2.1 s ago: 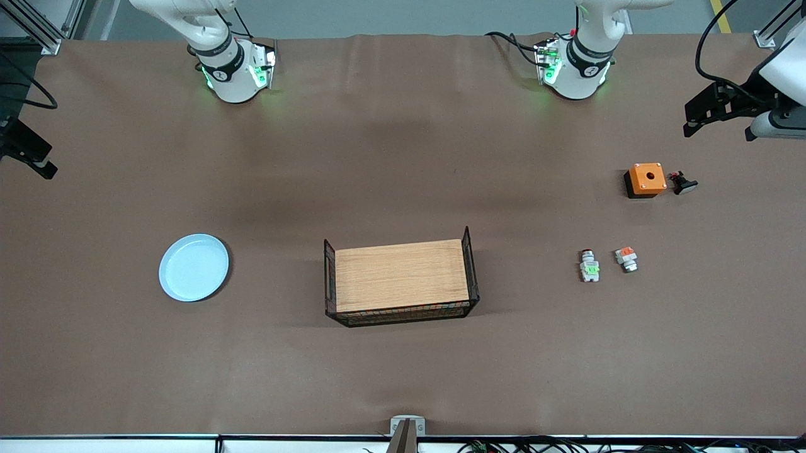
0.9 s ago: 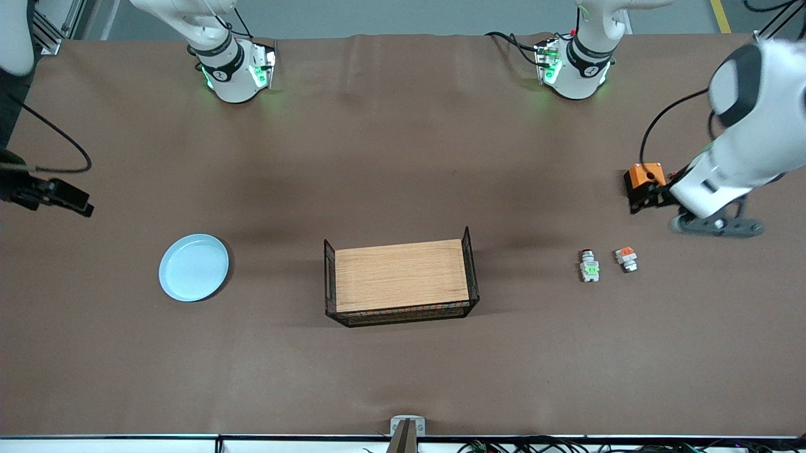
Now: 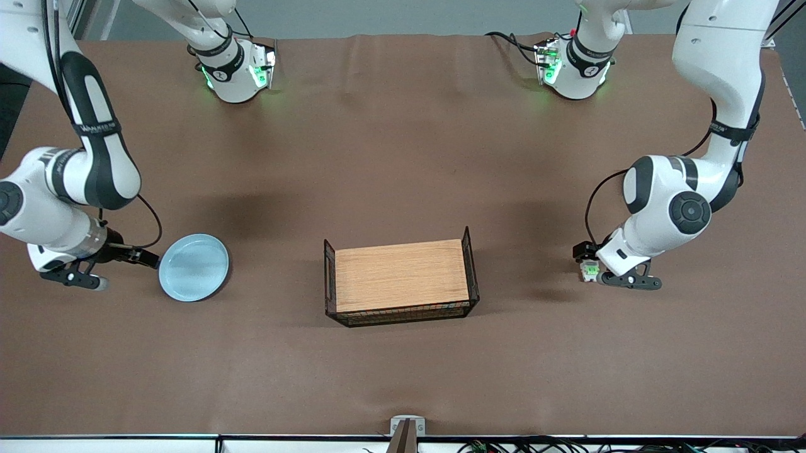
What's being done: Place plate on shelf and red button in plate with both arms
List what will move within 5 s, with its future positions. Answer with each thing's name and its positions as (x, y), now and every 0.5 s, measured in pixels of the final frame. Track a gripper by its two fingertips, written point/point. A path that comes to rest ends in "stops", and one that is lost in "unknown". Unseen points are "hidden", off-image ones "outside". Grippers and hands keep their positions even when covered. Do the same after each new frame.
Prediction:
light blue plate: (194, 267) (194, 267) (194, 267) (194, 267) (198, 266) (205, 239) (213, 211) (247, 184) (326, 183) (360, 221) (380, 252)
red button with white-green body: (588, 266) (588, 266) (588, 266) (589, 266) (593, 267) (581, 261) (570, 256) (561, 252) (540, 248) (496, 231) (477, 222)
robot's left gripper: (578, 260)/(613, 263) (573, 268)/(606, 272) (571, 269)/(604, 272) (578, 269)/(601, 271) (588, 271)/(602, 271) (589, 265)/(603, 255) (571, 267)/(576, 249) (565, 267)/(569, 248) (554, 267)/(554, 247) (501, 243)/(500, 223) (485, 235)/(485, 215)
robot's right gripper: (120, 258)/(154, 265) (143, 265)/(175, 269) (142, 263)/(166, 264) (162, 265)/(173, 266) (168, 268)/(169, 268) (172, 265)/(173, 265) (150, 223)/(152, 223) (208, 168)/(210, 169) (296, 149)/(297, 150) (346, 187)/(346, 188) (371, 216)/(372, 218)

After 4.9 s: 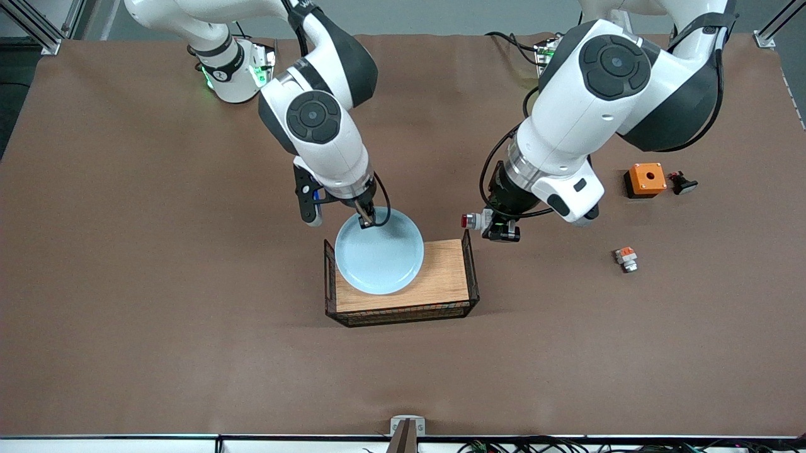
light blue plate: (379, 250) (384, 257) (390, 265) stops
red button with white-green body: (479, 221) (472, 224) (466, 226) (459, 229) (443, 236) (414, 251) (404, 269) (407, 276) stops
robot's left gripper: (487, 236)/(486, 216) (485, 235)/(484, 215) (482, 237)/(481, 218) (468, 245)/(466, 225) (447, 252)/(445, 233) (418, 263)/(417, 246) (406, 281)/(405, 265) (408, 286)/(407, 270) (408, 287)/(408, 266) (422, 271)/(429, 233) (506, 247)/(529, 209)
robot's right gripper: (370, 211)/(371, 213) (377, 231)/(377, 232) (388, 231)/(388, 233) (385, 234)/(386, 240) (376, 219)/(382, 251) (337, 168)/(353, 207) (210, 147)/(242, 180) (89, 151)/(130, 169) (50, 168)/(96, 180) (38, 174)/(89, 181) (33, 175)/(87, 180)

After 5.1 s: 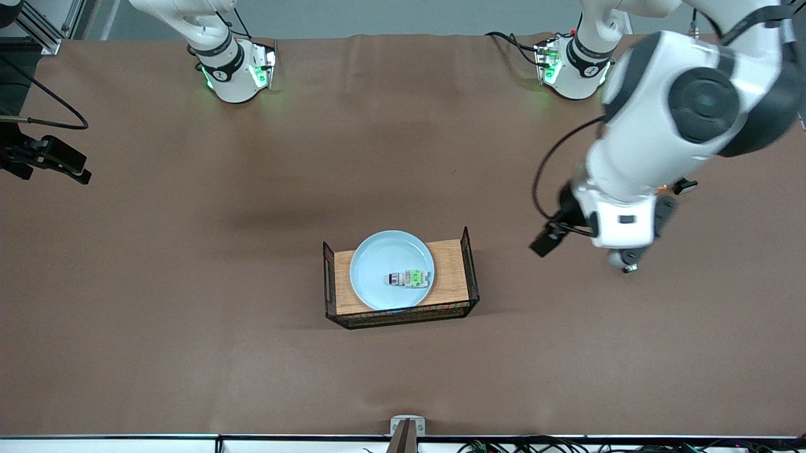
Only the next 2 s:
robot's left gripper: (535, 247)/(563, 213) (649, 224)/(696, 213) (680, 170)/(733, 169) (684, 136)/(736, 137) (676, 127)/(728, 128)

